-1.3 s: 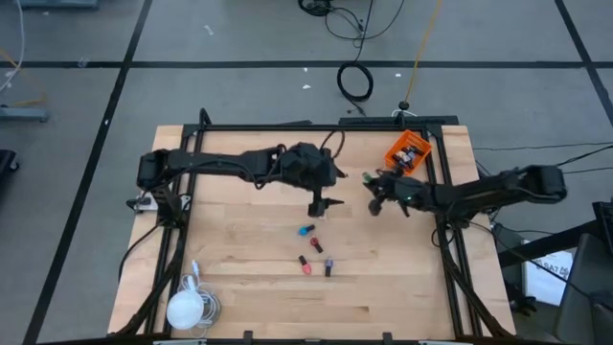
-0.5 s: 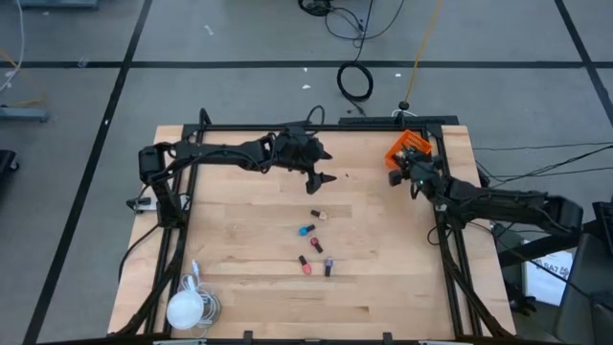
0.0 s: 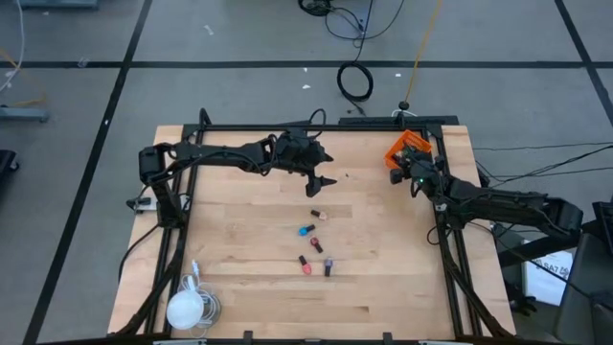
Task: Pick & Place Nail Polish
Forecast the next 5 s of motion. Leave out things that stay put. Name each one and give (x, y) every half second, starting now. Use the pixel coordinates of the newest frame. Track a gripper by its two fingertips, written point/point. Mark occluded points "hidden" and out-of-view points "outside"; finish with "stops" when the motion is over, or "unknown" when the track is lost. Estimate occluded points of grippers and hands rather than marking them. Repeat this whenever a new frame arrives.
robot's left gripper: (334, 160)/(337, 181) (334, 161)/(337, 181) (334, 161)/(337, 181) (329, 157)/(331, 177) (299, 156)/(303, 180) (303, 196)/(305, 215) (305, 216)/(308, 237) (303, 216)/(308, 237) (301, 220)/(304, 240) (301, 222)/(303, 240) (306, 224)/(309, 235)
robot's right gripper: (402, 157)/(408, 155) (398, 154)/(406, 152) (367, 179)/(369, 173) (367, 210)/(365, 201) (363, 214)/(361, 206) (357, 215)/(355, 207) (356, 212)/(355, 203) (356, 211)/(356, 202) stops

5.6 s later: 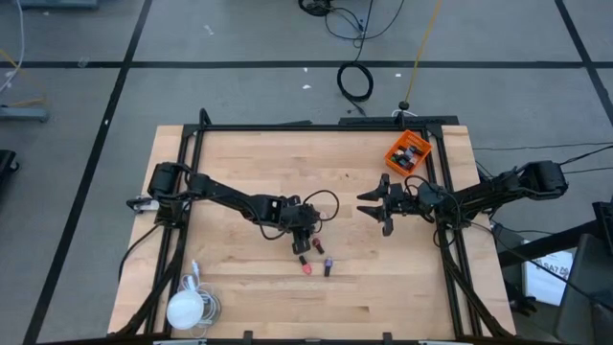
robot's left gripper: (311, 223)/(313, 232) (310, 222)/(313, 232) (302, 217)/(305, 227) (290, 218)/(294, 228) (283, 219)/(286, 229) (281, 220)/(286, 234) (276, 218)/(279, 233) (281, 221)/(280, 236) (282, 227)/(282, 238) (284, 230)/(284, 235) (299, 208)/(299, 214)

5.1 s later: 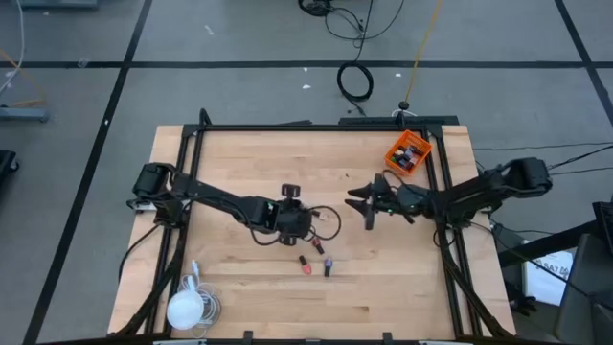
blue nail polish bottle: hidden (310, 203) (311, 203) hidden hidden (341, 189) (382, 166) (397, 156) hidden hidden (402, 150)
robot's left gripper: (303, 205)/(302, 211) (311, 197)/(311, 203) (313, 198)/(313, 203) (314, 198)/(313, 203) (317, 208)/(318, 222) (316, 212)/(315, 231) (300, 187)/(304, 203) stops
robot's right gripper: (344, 200)/(346, 193) (319, 199)/(322, 192) (302, 203)/(305, 195) (303, 204)/(303, 201) (307, 206)/(307, 203) (337, 189)/(338, 186) (381, 167)/(384, 165) (401, 150)/(405, 149) (400, 149)/(411, 147) (367, 162)/(374, 153) (341, 205)/(345, 192)

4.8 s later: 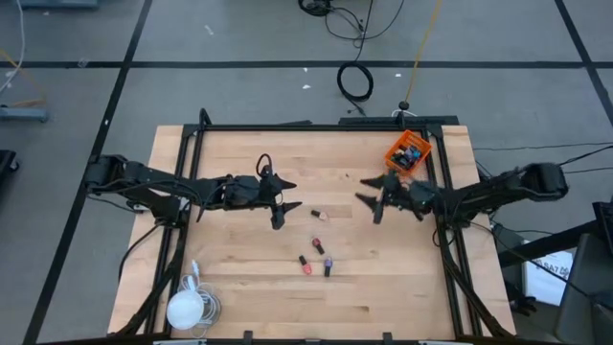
robot's left gripper: (299, 186)/(303, 202) (298, 186)/(303, 202) (298, 187)/(302, 203) (298, 186)/(303, 202) (298, 187)/(303, 202) (298, 187)/(303, 202) (301, 192)/(306, 207) (302, 192)/(307, 207) (302, 193)/(308, 206) (304, 194)/(311, 203) (314, 200)/(319, 208)
robot's right gripper: (355, 192)/(359, 180) (325, 218)/(328, 205) (321, 220)/(324, 208) (321, 221)/(323, 211) (321, 219)/(323, 213) (318, 223)/(320, 211) (319, 223)/(321, 213) (320, 221)/(321, 215) (319, 220)/(320, 213) (319, 209)/(321, 201) (318, 210)/(319, 202)

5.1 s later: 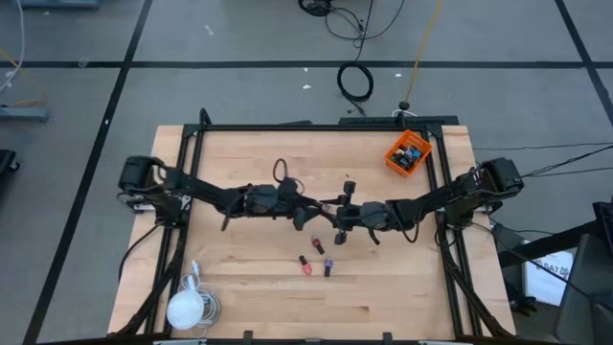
robot's left gripper: (318, 202)/(324, 211) (338, 209)/(343, 217) (337, 216)/(340, 222) (337, 216)/(338, 219) (331, 208)/(331, 211) (330, 219)/(330, 222) (326, 228)/(325, 232) (326, 223)/(325, 226) (330, 224)/(329, 226) (333, 228)/(333, 230) (339, 223)/(339, 226)
robot's right gripper: (318, 210)/(319, 202) (320, 212)/(321, 205) (320, 213)/(321, 206) (321, 214)/(322, 206) (324, 219)/(326, 208) (343, 209)/(346, 199) (344, 200)/(348, 192) (336, 212)/(337, 204) (329, 229)/(325, 216) (326, 230)/(321, 218) (325, 230)/(321, 218)

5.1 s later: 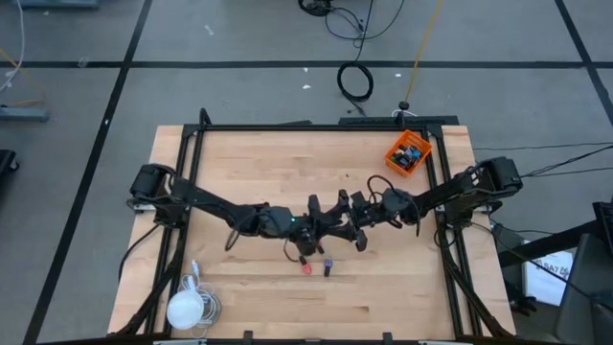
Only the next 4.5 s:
pale pink nail polish bottle: hidden hidden hidden hidden hidden (332, 213) (362, 188) (392, 162) hidden hidden
robot's left gripper: (343, 225)/(342, 227) (343, 225)/(342, 228) (342, 225)/(341, 230) (331, 220)/(332, 226) (327, 222)/(328, 229) (317, 207)/(319, 214) (300, 191)/(302, 199) (293, 186)/(296, 193) stops
robot's right gripper: (324, 230)/(319, 218) (323, 230)/(320, 222) (323, 230)/(321, 223) (321, 223)/(320, 217) (321, 221)/(320, 216) (321, 217)/(321, 212) (348, 183)/(352, 178) (398, 156)/(403, 155) (401, 154)/(412, 152) (372, 166)/(378, 159)

